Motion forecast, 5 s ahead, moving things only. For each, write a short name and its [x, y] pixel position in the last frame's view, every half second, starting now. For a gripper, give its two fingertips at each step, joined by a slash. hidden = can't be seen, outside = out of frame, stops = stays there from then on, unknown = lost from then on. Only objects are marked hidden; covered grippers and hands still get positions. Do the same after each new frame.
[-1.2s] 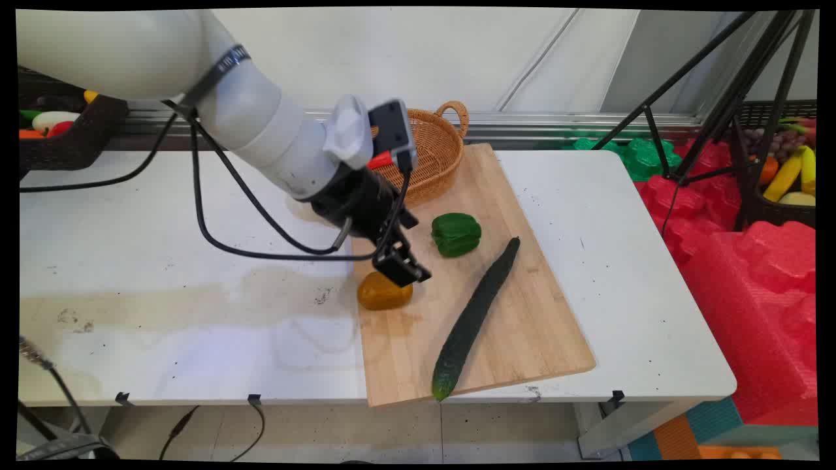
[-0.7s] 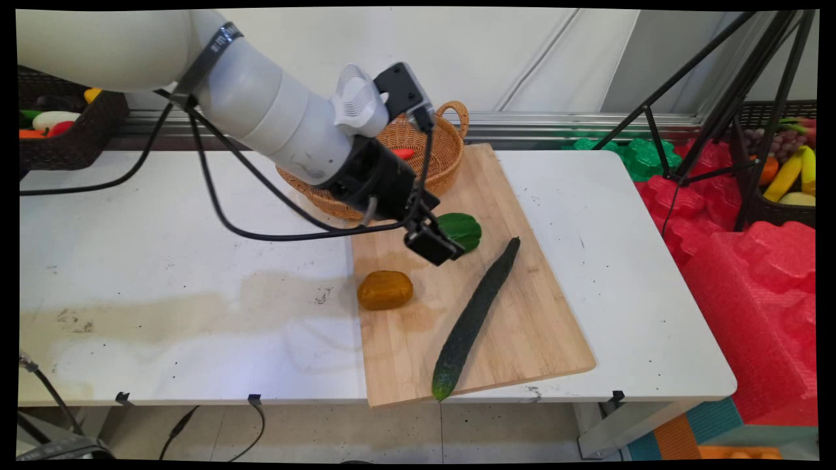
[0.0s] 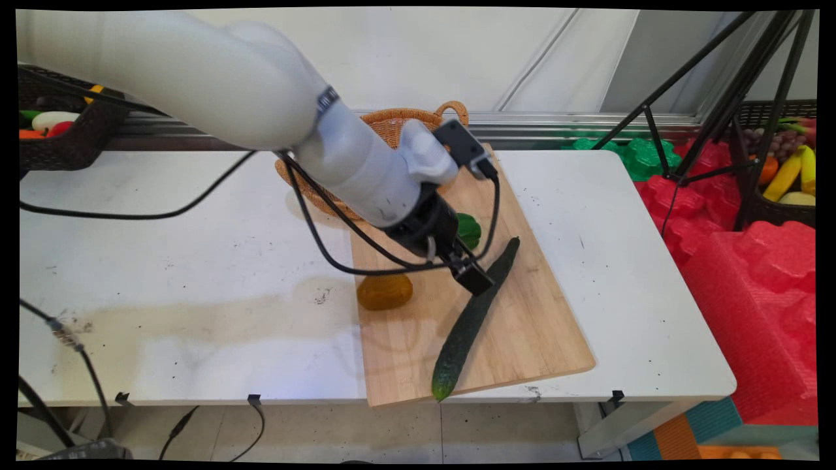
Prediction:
long dark green cucumber: [472, 319] [472, 319] [472, 319] [474, 318] [481, 309] [488, 270] [485, 194] [459, 97] [419, 69] [392, 91] [380, 121]
black robot gripper: [485, 287]/[464, 248] [487, 319]/[462, 281] [486, 340]/[461, 303] [482, 343]/[461, 313] [478, 329]/[464, 309] [482, 292]/[469, 272] [479, 215]/[466, 196] [461, 116]/[448, 97] [421, 87]/[409, 70] [397, 104]/[385, 88] [384, 129]/[373, 115]

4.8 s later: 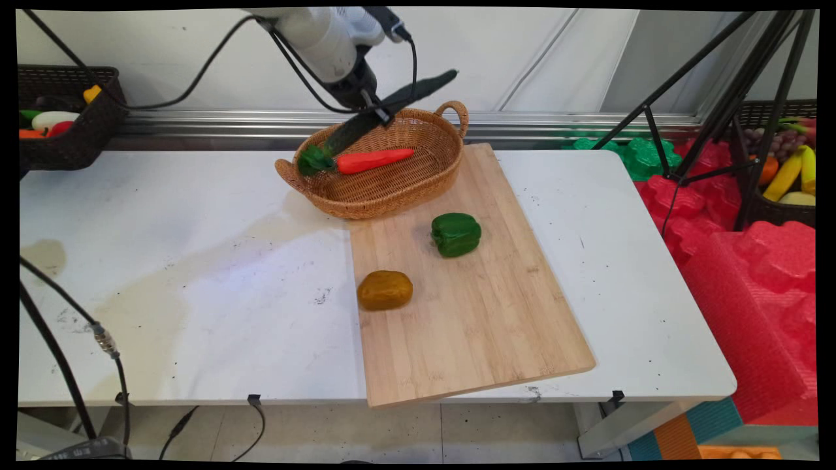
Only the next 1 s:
long dark green cucumber: [380, 115] [379, 130] [369, 130]
black robot gripper: [387, 123]/[375, 108] [381, 139]/[370, 124] [372, 138]/[362, 124]

